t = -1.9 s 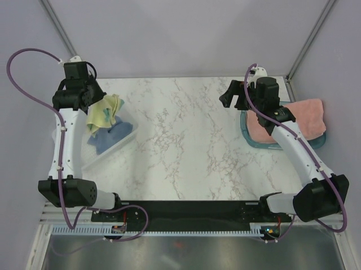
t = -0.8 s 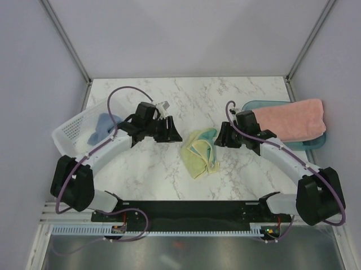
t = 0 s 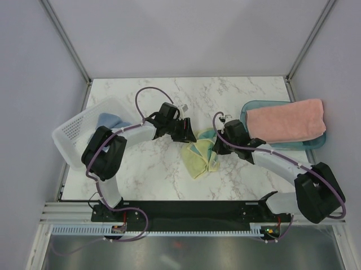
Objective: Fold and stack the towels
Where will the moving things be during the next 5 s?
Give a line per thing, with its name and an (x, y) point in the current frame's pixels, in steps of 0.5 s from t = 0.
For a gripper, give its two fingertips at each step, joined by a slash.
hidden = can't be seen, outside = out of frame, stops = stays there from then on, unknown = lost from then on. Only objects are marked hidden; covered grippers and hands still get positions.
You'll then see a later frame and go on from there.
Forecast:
yellow and teal towel: (200, 152) (204, 159) (204, 159) (204, 159) (204, 159) (204, 159) (204, 159) (204, 159) (206, 150) (209, 134) (210, 120)
robot's left gripper: (190, 141)/(196, 141) (187, 144)/(194, 144) (193, 152)/(199, 151) (195, 149)/(202, 150) (205, 149)/(211, 151) (209, 149)/(211, 150) (209, 149)/(213, 151) (210, 152)/(212, 153) (211, 153)/(211, 153) (203, 132)/(203, 132) (177, 93)/(177, 93)
robot's right gripper: (213, 149)/(213, 149) (219, 163)/(219, 163) (218, 166)/(224, 167) (220, 160)/(226, 160) (219, 168)/(224, 169) (211, 186)/(216, 186) (210, 183)/(215, 184) (211, 184)/(216, 185) (211, 186)/(214, 187) (216, 159)/(216, 159) (242, 105)/(242, 105)

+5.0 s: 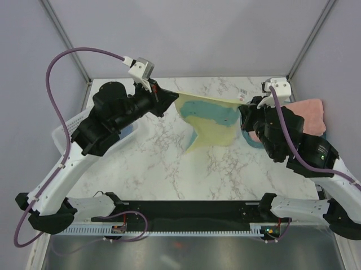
yellow and teal towel: (209, 119) (210, 117) (201, 118) (199, 119) (200, 125) (201, 134) (201, 133) (200, 127) (201, 131) (202, 135) (202, 136)
robot's left gripper: (177, 93)/(177, 93) (176, 80)/(176, 80) (168, 80)/(168, 80) (173, 71)/(173, 71) (177, 103)/(177, 103) (179, 126)/(179, 126) (176, 126)/(176, 126) (172, 87)/(172, 87) (178, 120)/(178, 120) (179, 134)/(179, 134) (180, 147)/(180, 147)
robot's right gripper: (242, 105)/(242, 105) (243, 76)/(243, 76) (216, 80)/(216, 80) (217, 74)/(217, 74) (222, 99)/(222, 99) (225, 121)/(225, 121) (222, 125)/(222, 125) (216, 93)/(216, 93) (222, 112)/(222, 112) (223, 124)/(223, 124) (225, 141)/(225, 141)

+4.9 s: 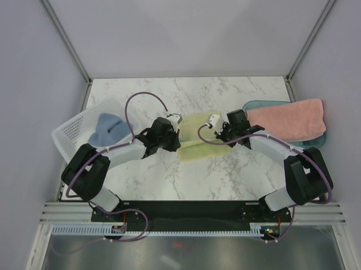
yellow and teal towel: (202, 136) (203, 137) (203, 137) (202, 137) (202, 137) (202, 137) (202, 137) (202, 137) (198, 140) (194, 143) (194, 143)
robot's left gripper: (179, 145)/(179, 145) (182, 150)/(182, 150) (176, 148)/(184, 151) (179, 155)/(187, 156) (182, 160)/(188, 160) (168, 161)/(173, 161) (190, 158)/(190, 158) (188, 160)/(188, 160) (172, 164)/(175, 165) (165, 157)/(172, 156) (167, 158)/(173, 157)
robot's right gripper: (224, 140)/(224, 140) (226, 143)/(227, 142) (226, 140)/(228, 136) (222, 141)/(223, 141) (225, 132)/(227, 132) (224, 151)/(225, 151) (226, 146)/(226, 146) (228, 142)/(228, 142) (222, 150)/(223, 151) (218, 156)/(220, 157) (219, 156)/(221, 158)

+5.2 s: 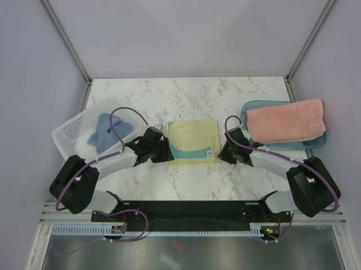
robot's left gripper: (167, 159)/(173, 158) (167, 160)/(173, 159) (168, 160)/(172, 159) (169, 160)/(171, 160) (170, 157)/(170, 157) (170, 155)/(170, 155) (170, 156)/(170, 156) (170, 155)/(170, 155) (171, 155)/(171, 155) (173, 153)/(173, 153) (170, 166)/(170, 166)
robot's right gripper: (218, 156)/(221, 158) (220, 157)/(220, 157) (220, 157)/(220, 157) (220, 157)/(220, 157) (221, 157)/(221, 157) (221, 155)/(221, 155) (220, 154)/(220, 154) (219, 153)/(220, 153) (219, 154)/(219, 154) (220, 148)/(220, 148) (223, 164)/(223, 164)

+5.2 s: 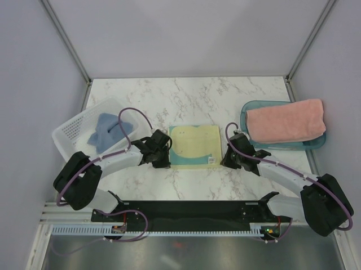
yellow and teal towel: (195, 147) (195, 147) (195, 147) (195, 147) (195, 147) (195, 147) (195, 147) (195, 147) (194, 147) (194, 145) (193, 139)
robot's left gripper: (169, 166)/(169, 166) (166, 166)/(170, 166) (170, 136)/(174, 135) (168, 130)/(171, 130) (167, 128)/(172, 128) (170, 119)/(176, 120) (169, 126)/(175, 128) (168, 127)/(174, 129) (167, 126)/(173, 129) (169, 128)/(169, 128) (167, 119)/(167, 119)
robot's right gripper: (222, 163)/(222, 163) (220, 163)/(223, 164) (215, 139)/(218, 139) (219, 129)/(219, 129) (220, 127)/(222, 127) (210, 119)/(218, 116) (213, 128)/(218, 126) (214, 129)/(218, 127) (214, 127)/(218, 126) (214, 126)/(214, 126) (214, 119)/(214, 119)

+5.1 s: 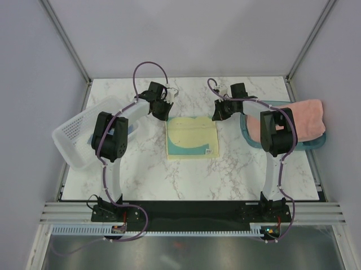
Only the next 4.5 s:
robot's left gripper: (167, 119)/(167, 119) (166, 118)/(166, 118) (165, 115)/(165, 115) (166, 118)/(166, 118) (167, 122)/(167, 122) (167, 130)/(167, 130) (169, 138)/(169, 138) (170, 143)/(170, 143) (166, 146)/(171, 149) (171, 138)/(178, 140)
robot's right gripper: (214, 119)/(214, 119) (213, 115)/(213, 115) (213, 113)/(213, 113) (215, 112)/(215, 112) (217, 118)/(217, 118) (216, 125)/(216, 125) (217, 134)/(217, 134) (219, 144)/(219, 144) (218, 150)/(222, 150) (215, 139)/(219, 139)

